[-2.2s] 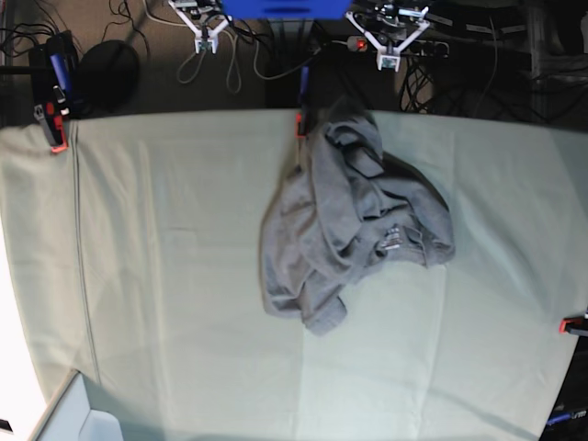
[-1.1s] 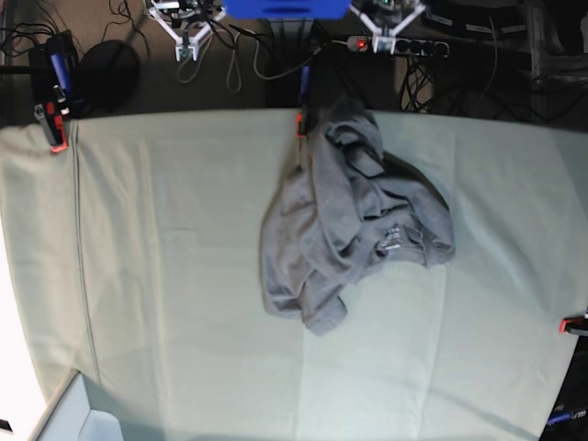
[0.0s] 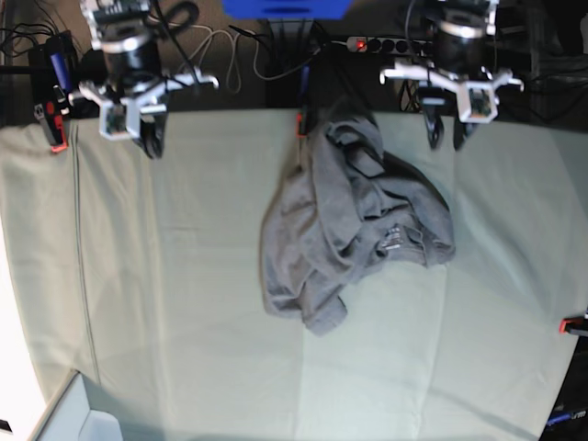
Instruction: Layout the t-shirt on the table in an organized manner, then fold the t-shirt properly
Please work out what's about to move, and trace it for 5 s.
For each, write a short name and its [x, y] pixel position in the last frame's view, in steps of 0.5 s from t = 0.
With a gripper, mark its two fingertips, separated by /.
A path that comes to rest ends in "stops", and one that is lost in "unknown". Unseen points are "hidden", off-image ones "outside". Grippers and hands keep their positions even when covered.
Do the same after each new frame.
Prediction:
grey t-shirt: [347, 220] [347, 220] [347, 220] [347, 220] [347, 220] [347, 220] [347, 220] [347, 230] [322, 239] [259, 243] [255, 237]
robot's left gripper: [455, 140]/[436, 140] [475, 191]/[457, 199] [457, 197]/[431, 213] [458, 216]/[446, 223] [444, 208]/[444, 208] [457, 222]/[457, 222] [457, 204]/[435, 217] [435, 226]/[434, 226] [324, 380]/[322, 381] [133, 351]/[122, 343] [260, 344]/[226, 336]
robot's right gripper: [160, 147]/[158, 148] [205, 148]/[176, 153] [206, 143]/[176, 149] [206, 149]/[177, 155] [206, 146]/[177, 151] [208, 138]/[178, 144] [208, 138]/[178, 144] [204, 135]/[175, 142] [179, 142]/[150, 148] [129, 145]/[101, 145] [131, 153]/[103, 153]

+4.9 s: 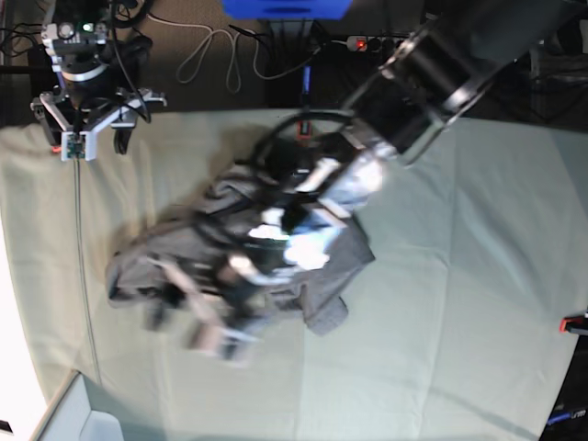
grey t-shirt: [255, 237] [255, 237] [255, 237] [256, 246] [277, 276] [302, 261] [309, 263] [313, 262] [318, 257] [323, 252] [333, 249]
robot's left gripper: [183, 342]/[149, 325] [383, 300]/[354, 306] [382, 250]/[355, 256] [352, 299]/[350, 299] outside [508, 288]/[506, 289] [517, 295]/[515, 296] [459, 408]/[457, 409] [520, 337]/[518, 338] [527, 239]/[525, 240] [536, 222]/[535, 223]
robot's right gripper: [126, 148]/[99, 148] [147, 156]/[118, 158] [151, 154]/[123, 156] [150, 151]/[122, 152] [150, 153]/[121, 154] [156, 152]/[127, 154] [170, 152]/[141, 154] [166, 148]/[138, 151] [153, 181]/[125, 182] [225, 265]/[190, 281] [252, 315]/[224, 329]

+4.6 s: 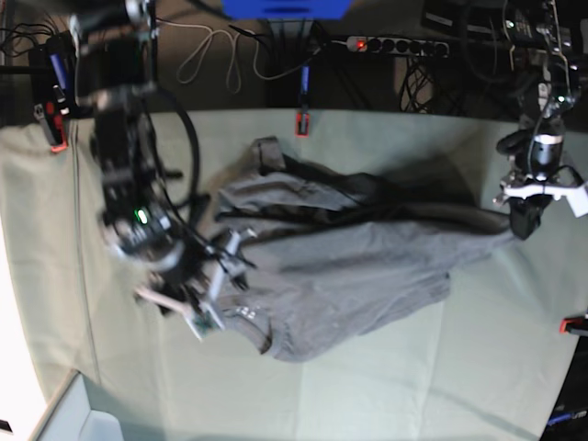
grey t-shirt: [325, 251] [336, 248] [343, 246] [344, 245] [339, 259] [329, 325] [307, 409] [289, 377] [279, 320] [273, 296] [274, 295]
robot's left gripper: [526, 232]/[524, 233] [550, 222]/[549, 223] [558, 219]/[557, 220] [554, 210]/[553, 212] [549, 219]/[548, 220] [511, 378]/[509, 379] outside [413, 425]/[411, 425] [402, 238]/[400, 239] [399, 223]/[398, 223] [436, 211]/[408, 224]
robot's right gripper: [240, 281]/[207, 299] [247, 322]/[219, 334] [246, 317]/[218, 327] [241, 289]/[213, 297] [234, 306]/[231, 307] outside outside [97, 394]/[94, 394] [118, 220]/[116, 220] [89, 213]/[56, 211] [176, 295]/[144, 300]

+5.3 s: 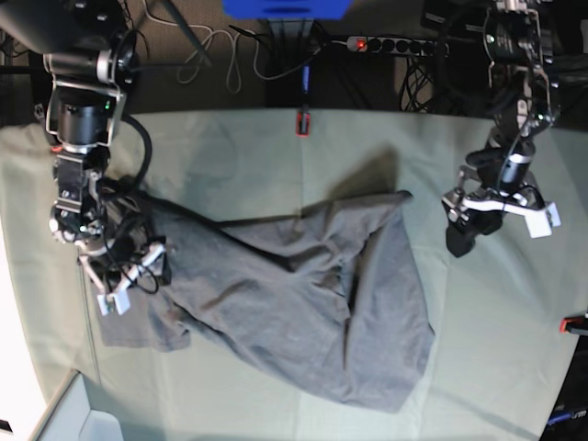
grey t-shirt: [274, 295] [274, 294] [261, 274] [248, 255] [245, 253] [227, 246] [220, 244] [235, 250] [260, 258] [284, 267] [289, 247]
robot's left gripper: [484, 229]/[458, 247] [480, 220]/[456, 240] [481, 252]/[459, 274] [423, 263]/[400, 284] [402, 273]/[401, 274] [305, 336]/[304, 336] [295, 297]/[262, 283] [355, 296]/[321, 301] [315, 295]/[313, 295] [488, 269]/[487, 270] [516, 209]/[515, 209]
robot's right gripper: [168, 280]/[139, 282] [157, 256]/[156, 256] [124, 154]/[123, 155] [127, 109]/[126, 109] [126, 114]/[125, 114] [125, 118]/[124, 118] [124, 130]/[122, 130] [120, 144]/[119, 144] [119, 150]/[118, 151] [99, 183]/[98, 183] [125, 154]/[118, 154]

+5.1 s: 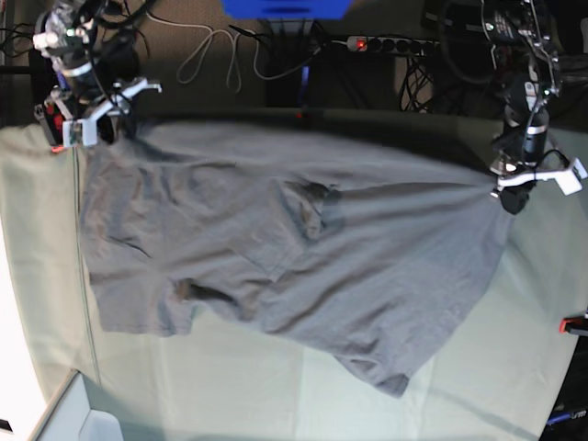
grey t-shirt: [289, 242] [288, 239] [288, 239] [290, 245] [289, 289] [258, 374] [284, 427] [275, 374] [279, 321] [288, 275] [289, 259]
robot's left gripper: [515, 208]/[515, 209] [514, 210]/[514, 211] [510, 200]/[510, 201] [510, 200]/[510, 201] [523, 297]/[522, 297] outside outside [441, 423]/[439, 423] [473, 259]/[472, 259] [474, 200]/[473, 201] [487, 162]/[461, 170]
robot's right gripper: [132, 137]/[115, 138] [143, 164]/[115, 171] [173, 149]/[148, 157] [167, 153]/[165, 154] [105, 284]/[103, 284] outside outside [94, 371]/[92, 371] [127, 207]/[125, 208] [117, 179]/[115, 179] [117, 147]/[101, 148]

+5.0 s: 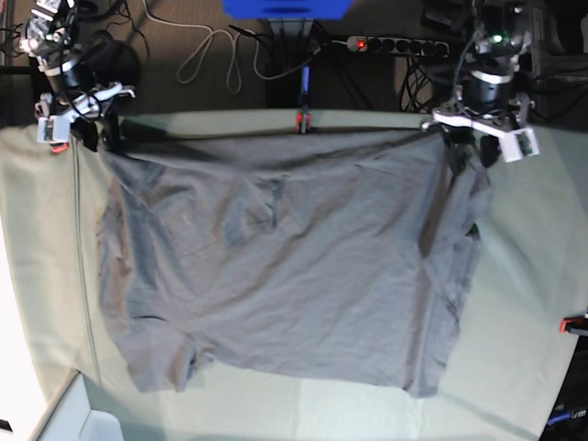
grey t-shirt: [289, 259] [289, 259] [289, 259] [291, 258] [295, 256] [298, 254] [300, 253] [300, 253] [302, 254] [305, 256] [308, 257]
robot's left gripper: [487, 162]/[461, 170] [511, 173]/[491, 187] [502, 191]/[485, 206] [508, 189]/[507, 190] [536, 154]/[535, 156] [536, 157]/[535, 158] [536, 158]/[535, 159] [536, 158]/[535, 160] [538, 171]/[537, 172] [545, 176]/[545, 177] [576, 193]/[575, 194]
robot's right gripper: [117, 147]/[101, 148] [119, 138]/[102, 139] [119, 136]/[101, 137] [118, 138]/[101, 139] [118, 139]/[101, 140] [84, 127]/[66, 126] [86, 200]/[66, 202] [172, 204]/[143, 211] [170, 191]/[144, 197] [138, 189]/[137, 189] [126, 146]/[125, 146]

